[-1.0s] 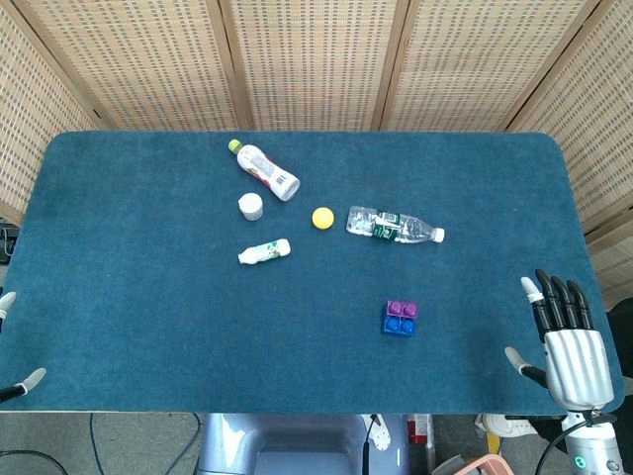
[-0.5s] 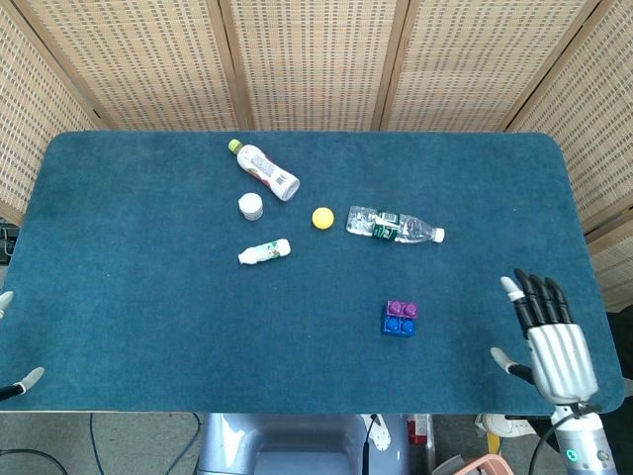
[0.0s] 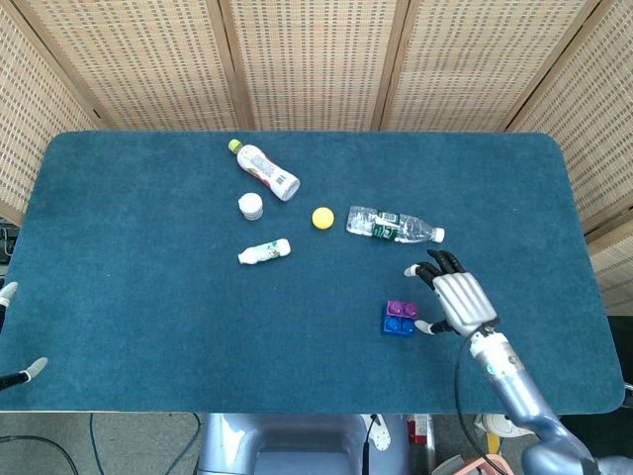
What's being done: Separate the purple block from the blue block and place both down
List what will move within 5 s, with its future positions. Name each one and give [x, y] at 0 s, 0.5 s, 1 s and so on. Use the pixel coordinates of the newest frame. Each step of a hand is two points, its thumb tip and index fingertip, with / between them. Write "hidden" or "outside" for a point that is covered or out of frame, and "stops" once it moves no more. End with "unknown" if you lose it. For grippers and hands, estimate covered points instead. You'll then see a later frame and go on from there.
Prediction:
purple block: [402, 310] [402, 310] [402, 310] [398, 307] [389, 299] [349, 274] [303, 253] [287, 253] [284, 257] stops
blue block: [399, 321] [399, 321] [399, 321] [394, 317] [383, 309] [337, 286] [287, 267] [270, 268] [267, 272] [266, 276] [269, 278]
left robot hand: [46, 360]/[16, 284] [46, 358]/[18, 283] [47, 357]/[19, 282] [48, 356]/[20, 281] [51, 355]/[24, 279] [88, 328]/[72, 251] [152, 301]/[151, 223] [207, 292]/[219, 222] [237, 295]/[253, 238] [250, 296]/[262, 247] [263, 296]/[268, 250]
right robot hand: [416, 323]/[405, 273] [396, 318]/[390, 290] [395, 315]/[391, 296] [393, 313]/[390, 295] [385, 305]/[383, 287] [347, 280]/[346, 260] [303, 259]/[303, 240] [287, 259]/[285, 240] [284, 263]/[283, 244] stops

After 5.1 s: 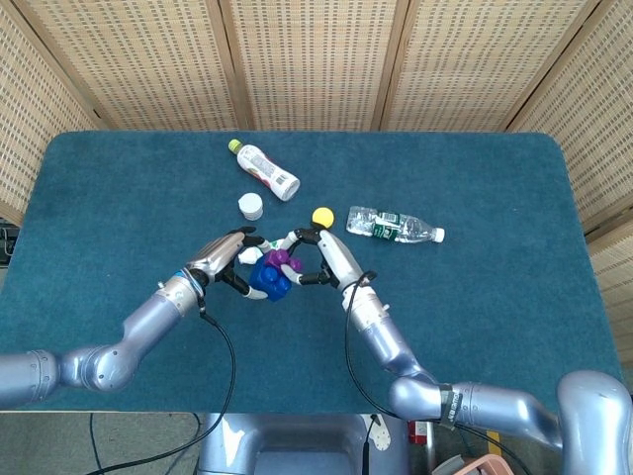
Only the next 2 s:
purple block: [283, 261] [290, 260] [322, 257] [350, 287] [362, 314]
blue block: [270, 278] [262, 274] [212, 268] [177, 279] [178, 302]
left robot hand: [265, 296]/[269, 250] [255, 293]/[259, 250] [204, 286]/[208, 246] [165, 283]/[171, 231] [161, 284]/[167, 214]
right robot hand: [283, 266]/[282, 248] [292, 262]/[291, 244] [321, 261]/[320, 243] [348, 285]/[340, 249] [359, 299]/[343, 236]

